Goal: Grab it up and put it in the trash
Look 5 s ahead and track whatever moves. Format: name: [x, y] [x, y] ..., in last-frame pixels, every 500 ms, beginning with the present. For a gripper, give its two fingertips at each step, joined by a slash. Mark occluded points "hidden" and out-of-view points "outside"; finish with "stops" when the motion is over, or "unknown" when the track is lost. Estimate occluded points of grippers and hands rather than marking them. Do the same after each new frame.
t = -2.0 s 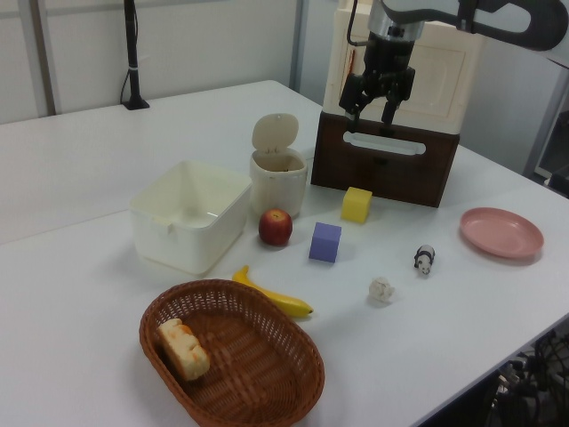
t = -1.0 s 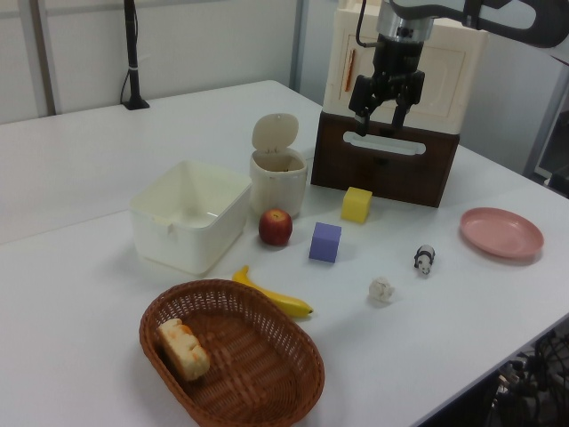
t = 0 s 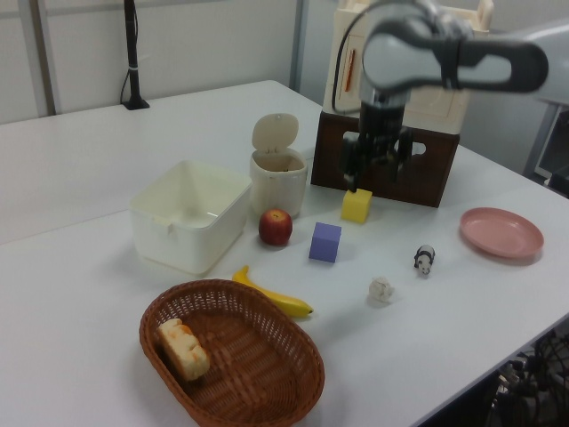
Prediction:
crumpled white paper ball: [380, 290] [380, 290] [380, 290] [380, 290] [380, 290] [382, 289] [385, 285] [384, 279] [376, 240] [366, 204] [341, 181]
gripper: [390, 180]/[354, 189] [409, 234]/[372, 246] [416, 247]/[379, 258] [404, 260]/[369, 271] [403, 268]/[369, 281] [402, 271]/[369, 286] [392, 282]/[378, 289] [386, 280]/[379, 284] [372, 234]/[365, 237] [365, 200]/[359, 201] [340, 177]/[335, 177]

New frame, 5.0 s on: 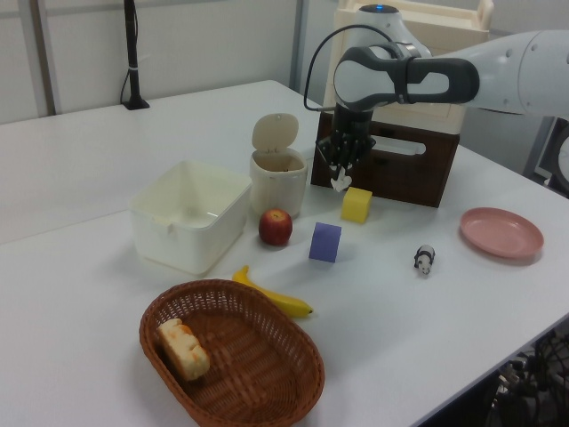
crumpled white paper ball: [340, 181] [326, 155] [313, 149] [302, 150] [291, 152] [288, 160] hidden hidden hidden hidden hidden
gripper: [340, 176]/[335, 177] [325, 148]/[320, 149] [314, 144]/[309, 144] [305, 143]/[301, 143] [291, 147]/[287, 147] [289, 156]/[285, 156] [301, 153]/[277, 155] [319, 145]/[288, 149] [381, 129]/[350, 144] [425, 120]/[394, 136] [430, 127]/[398, 138]

